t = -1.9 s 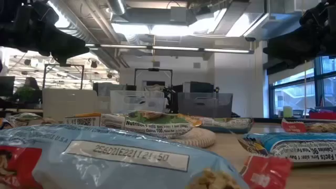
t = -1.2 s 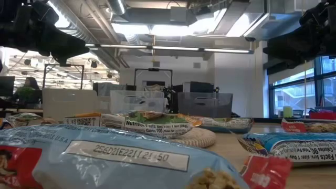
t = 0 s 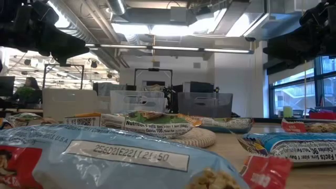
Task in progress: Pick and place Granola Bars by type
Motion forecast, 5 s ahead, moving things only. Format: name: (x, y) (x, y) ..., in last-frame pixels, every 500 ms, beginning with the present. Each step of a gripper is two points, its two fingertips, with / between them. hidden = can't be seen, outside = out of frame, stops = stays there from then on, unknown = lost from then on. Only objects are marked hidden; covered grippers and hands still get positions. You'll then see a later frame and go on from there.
teal and red granola bar: (222, 124) (222, 124) (222, 124) (222, 124) (222, 124) (222, 124) (222, 124) (223, 124) (223, 124) (220, 104) (216, 79)
robot's right gripper: (268, 43)/(263, 51) (268, 43)/(263, 51) (265, 30)/(262, 40) (264, 2)/(261, 13) (237, 19)/(232, 28) (219, 77)/(219, 82) (211, 119)/(211, 118) (221, 132)/(220, 127) (223, 133)/(222, 131) (227, 128)/(226, 126) (216, 82)/(215, 78)

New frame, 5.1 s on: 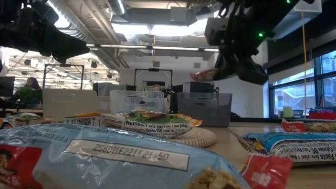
teal and red granola bar: (215, 74) (197, 67) (208, 87) (210, 106) (209, 117) stops
robot's left gripper: (89, 51)/(86, 46) (89, 51)/(86, 46) (89, 51)/(86, 45) (89, 51)/(86, 45) (90, 49)/(87, 42) (90, 44)/(87, 37) (91, 48)/(90, 40) (92, 49)/(89, 36) (95, 41)/(92, 28) (54, 60)/(58, 50) outside/(4, 53)
robot's right gripper: (214, 79)/(213, 76) (189, 70)/(192, 70) (201, 92)/(205, 92) (199, 102)/(203, 103) (195, 92)/(202, 94) (201, 44)/(205, 48) (201, 50)/(205, 54) stops

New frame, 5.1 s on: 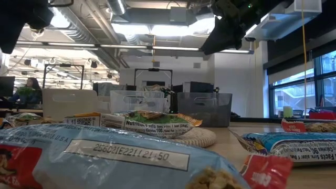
green and orange granola bar: (29, 121) (29, 121) (29, 121) (29, 121) (29, 121) (32, 114) (45, 76) (77, 60) (77, 78) hidden hidden
robot's left gripper: outside/(6, 54) outside/(28, 81) (3, 112)/(42, 113) (6, 126)/(44, 128) (14, 127)/(40, 129) (19, 126)/(32, 127) (43, 87)/(52, 86) (80, 64)/(85, 63) (77, 81)/(83, 81) (83, 98)/(87, 99) (81, 100)/(86, 102)
robot's right gripper: (201, 50)/(204, 54) (200, 49)/(203, 53) (201, 50)/(203, 53) (201, 50)/(203, 53) (201, 50)/(203, 53) (201, 50)/(203, 53) (200, 49)/(202, 52) (195, 42)/(198, 46) stops

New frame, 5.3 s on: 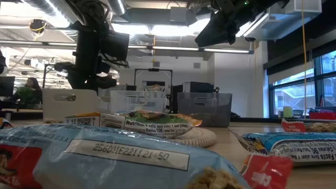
silver wrapped granola bar: hidden hidden hidden hidden hidden hidden hidden hidden hidden (13, 68) (61, 58)
robot's left gripper: (81, 100)/(86, 102) (79, 99)/(87, 103) (82, 71)/(92, 71) (48, 60)/(59, 52) outside outside outside outside outside outside (82, 51)/(87, 46)

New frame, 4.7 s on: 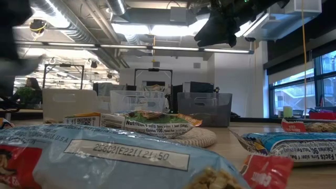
silver wrapped granola bar: (13, 68) (93, 50) (124, 62) (143, 93) (143, 100) hidden hidden hidden hidden hidden hidden
robot's left gripper: (17, 74)/(25, 68) (102, 49)/(107, 45) (134, 63)/(139, 60) (148, 87)/(152, 84) (147, 93)/(152, 90) (146, 93)/(153, 90) (149, 53)/(153, 46) (121, 37)/(125, 31) (119, 10)/outside (101, 16)/(97, 4) (100, 21)/(96, 9)
robot's right gripper: (195, 40)/(198, 45) (194, 40)/(197, 45) (194, 40)/(197, 45) (195, 41)/(198, 46) (195, 41)/(198, 46) (195, 40)/(198, 45) (192, 32)/(194, 39) outside/(185, 9) outside/(185, 9) (153, 44)/(158, 56) (131, 88)/(144, 95)

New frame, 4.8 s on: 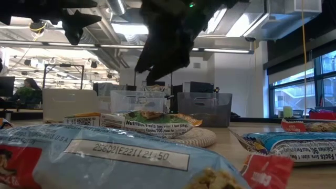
red and yellow granola bar: hidden hidden hidden hidden hidden (152, 94) (171, 96) (190, 98) (205, 103) (205, 117) (205, 117)
robot's left gripper: (101, 18)/(97, 6) (99, 27)/(95, 15) (99, 28)/(95, 16) (99, 28)/(95, 16) (99, 28)/(95, 16) (99, 28)/(95, 16) stops
robot's right gripper: (137, 73)/(148, 82) (133, 112)/(146, 114) (136, 121)/(147, 121) (139, 123)/(145, 122) (141, 122)/(143, 122) (142, 77)/(145, 79) (193, 62)/(196, 63) (196, 98)/(199, 98) (195, 100)/(200, 99) (195, 71)/(202, 71) (203, 39)/(208, 41)

